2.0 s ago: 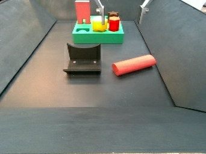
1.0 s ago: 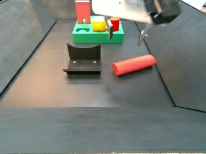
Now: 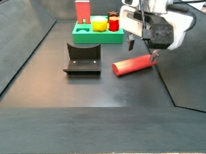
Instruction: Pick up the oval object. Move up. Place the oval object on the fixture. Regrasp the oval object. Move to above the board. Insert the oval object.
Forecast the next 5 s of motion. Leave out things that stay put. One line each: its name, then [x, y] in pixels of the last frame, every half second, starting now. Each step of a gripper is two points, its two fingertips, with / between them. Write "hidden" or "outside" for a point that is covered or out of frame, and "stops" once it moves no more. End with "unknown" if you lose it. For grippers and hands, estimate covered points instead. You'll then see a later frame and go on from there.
red oval peg: [134, 65] [133, 64] [133, 64] [132, 64] [131, 64] [131, 59] [132, 50] [133, 40] [136, 27] [137, 14] [126, 18]
gripper: [130, 50]/[149, 60] [133, 54]/[148, 65] [134, 58]/[147, 69] [137, 61]/[143, 66] [137, 61]/[142, 66] [137, 56]/[143, 61] [138, 48]/[145, 53] [139, 39]/[146, 44] [143, 26]/[150, 31] [144, 14]/[153, 19] [131, 16]/[142, 20]

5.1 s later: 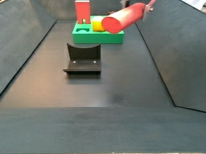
red oval peg: [123, 18] [117, 21] [111, 19] [102, 19] [93, 20] [87, 21] [87, 27] [86, 42] [85, 48] stops
gripper: [128, 16]/[140, 20] [116, 18]/[129, 20] [104, 16]/[116, 16] [94, 12]/[106, 13] [86, 10]/[97, 11] [79, 9]/[91, 8] [80, 15]/[91, 14] [81, 32]/[91, 32] [75, 39]/[96, 39] [72, 24]/[95, 25] [72, 10]/[97, 10]

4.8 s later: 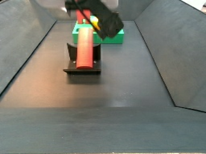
gripper: [70, 12]/[95, 13] [82, 11]/[107, 11] [96, 11]/[121, 12] [106, 25]/[128, 28] [107, 30]/[126, 34] [109, 31]/[123, 36] [111, 32]/[120, 36] [113, 33]/[116, 35] [109, 33]/[110, 34] [100, 34]/[100, 35] [93, 34]/[91, 35]

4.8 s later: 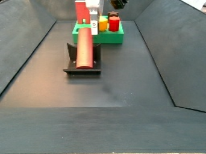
red oval peg: [85, 48] [85, 48] [85, 48] [85, 48] [85, 48] [85, 48] [85, 48] [85, 48] [85, 48] [85, 47] [87, 43]
gripper: [96, 34]/[95, 35] [90, 34]/[88, 35] [86, 34]/[83, 35] [85, 34]/[81, 35] [85, 34]/[81, 35] [85, 34]/[81, 35] [85, 34]/[81, 35] [85, 34]/[81, 35] [85, 34]/[81, 35] [85, 34]/[81, 35] [83, 35]/[81, 35]

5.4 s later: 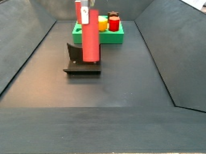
red oval peg: [90, 36] [95, 22] [100, 15] [105, 7] [115, 2] hidden hidden hidden hidden hidden hidden
gripper: [87, 24]/[86, 23] [91, 9]/[90, 7] outside outside outside outside outside outside outside outside outside

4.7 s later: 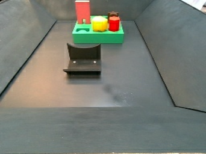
red oval peg: hidden hidden [107, 1] [107, 1] [105, 2] [102, 2] [100, 3] [98, 4] [96, 6] [97, 7] [98, 7]

